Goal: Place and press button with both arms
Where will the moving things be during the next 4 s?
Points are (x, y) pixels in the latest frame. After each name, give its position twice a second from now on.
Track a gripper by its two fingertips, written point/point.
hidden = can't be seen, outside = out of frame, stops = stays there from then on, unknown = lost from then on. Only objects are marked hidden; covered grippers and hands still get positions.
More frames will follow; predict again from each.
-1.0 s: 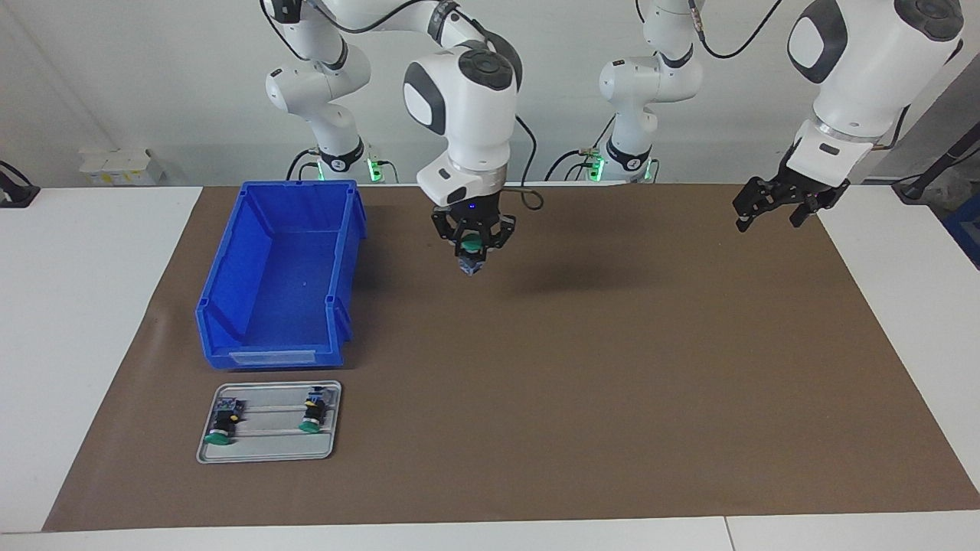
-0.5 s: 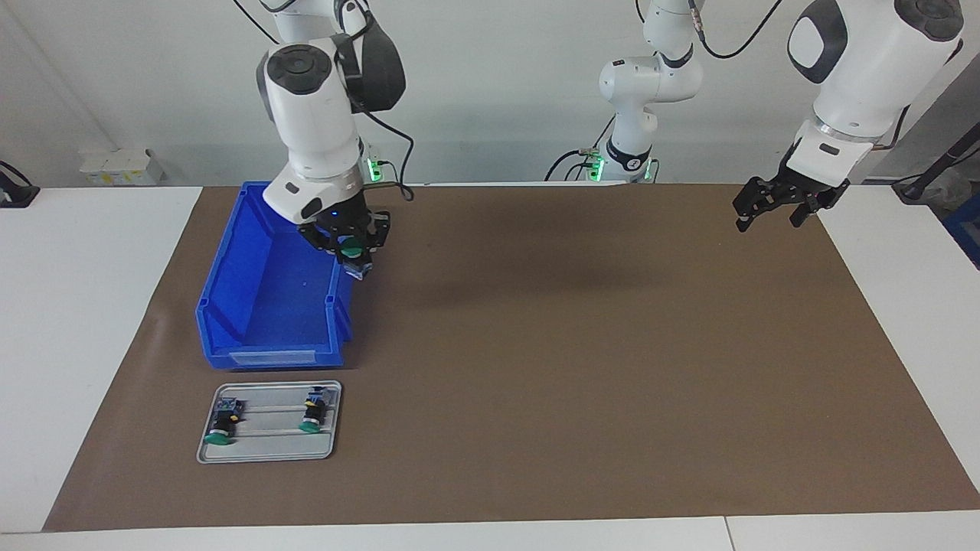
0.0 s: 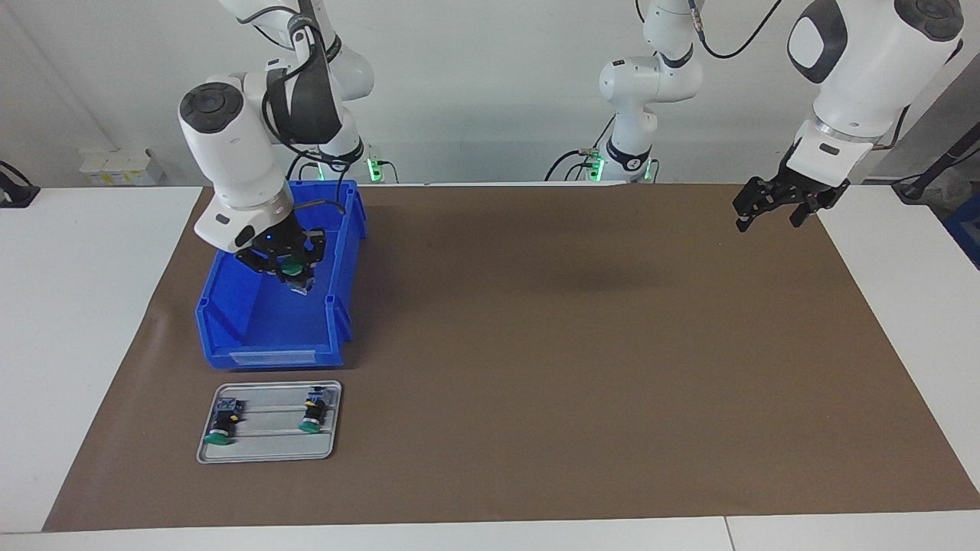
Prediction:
green push button: (294, 277) (279, 295) (284, 316) (288, 329) stops
robot's right gripper: (277, 284)/(301, 279) (270, 310)/(292, 303) (276, 331)/(297, 324) (267, 333)/(307, 321) (249, 308)/(297, 307) (221, 265)/(273, 268) (200, 222)/(257, 225) (206, 215)/(262, 218) (220, 211)/(276, 213)

